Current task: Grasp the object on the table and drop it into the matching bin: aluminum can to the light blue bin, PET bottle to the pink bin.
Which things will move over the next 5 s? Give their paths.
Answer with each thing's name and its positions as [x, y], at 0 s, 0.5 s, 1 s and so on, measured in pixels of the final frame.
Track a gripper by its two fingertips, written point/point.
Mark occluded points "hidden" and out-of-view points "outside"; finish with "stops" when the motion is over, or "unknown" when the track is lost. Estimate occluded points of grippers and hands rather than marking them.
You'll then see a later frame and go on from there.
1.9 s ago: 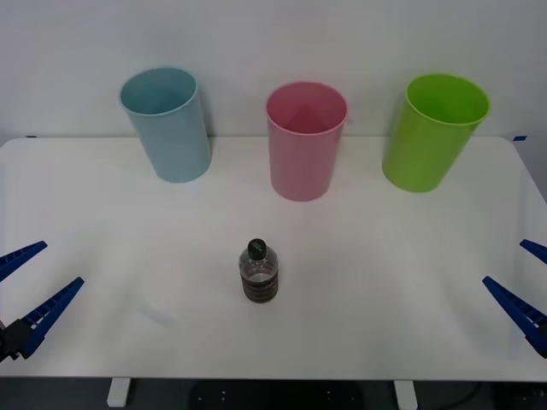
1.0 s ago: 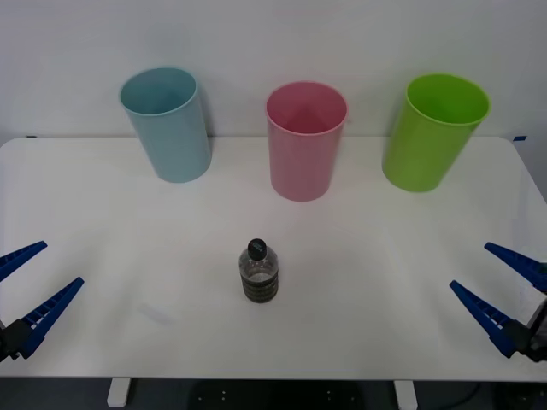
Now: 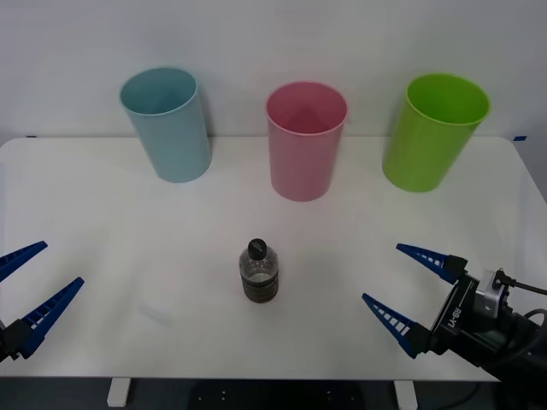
clear PET bottle with black cap: [258, 272] [258, 272] [258, 272] [258, 272] [258, 272] [258, 271] [259, 271] [260, 265] [288, 238] [323, 204] [353, 157]
robot's right gripper: [366, 293]/[397, 248] [317, 294]/[347, 249] [289, 292]/[320, 249] [265, 292]/[296, 248] [240, 290]/[271, 247] [233, 289]/[263, 247] [244, 273]/[253, 260] [247, 264]/[254, 255] [271, 237]/[279, 228] [306, 197]/[314, 189] [332, 156]/[342, 149]

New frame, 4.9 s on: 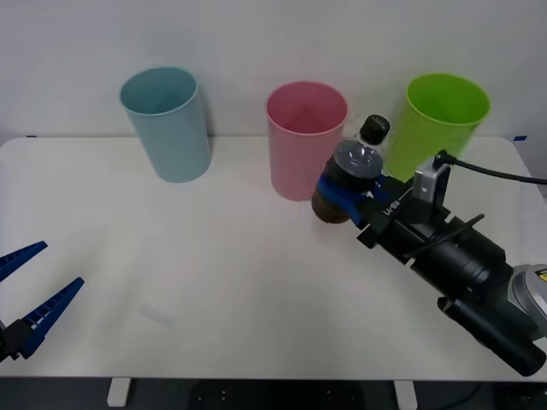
clear PET bottle with black cap: [349, 173] [366, 116] [352, 67] [333, 54] [312, 54] [308, 90] hidden hidden hidden hidden hidden
robot's right gripper: [328, 167]/[337, 160] [341, 117]/[351, 111] [332, 59]/[343, 54] [310, 50]/[320, 46] [295, 54]/[305, 50] [284, 60]/[317, 46] [290, 69]/[333, 50] [317, 92]/[359, 70] [355, 142]/[395, 109] [396, 201]/[430, 160] [426, 240]/[460, 195]

